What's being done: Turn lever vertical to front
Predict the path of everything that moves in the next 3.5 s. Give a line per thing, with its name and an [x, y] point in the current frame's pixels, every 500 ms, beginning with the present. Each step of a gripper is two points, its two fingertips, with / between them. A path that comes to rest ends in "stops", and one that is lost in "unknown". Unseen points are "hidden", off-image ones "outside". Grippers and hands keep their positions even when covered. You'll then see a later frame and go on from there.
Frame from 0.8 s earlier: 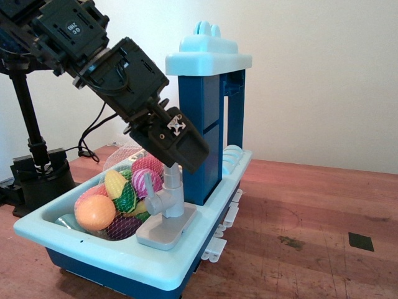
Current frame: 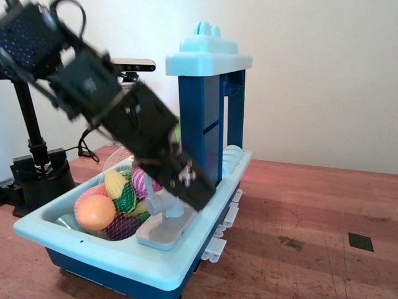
black robot gripper: [205, 201]/[208, 194] [195, 200]/[198, 194] [186, 202]/[189, 196] [174, 193]/[177, 188] [153, 185]/[157, 180] [127, 178]/[132, 173] [99, 158]/[104, 153] [96, 144]/[100, 140]

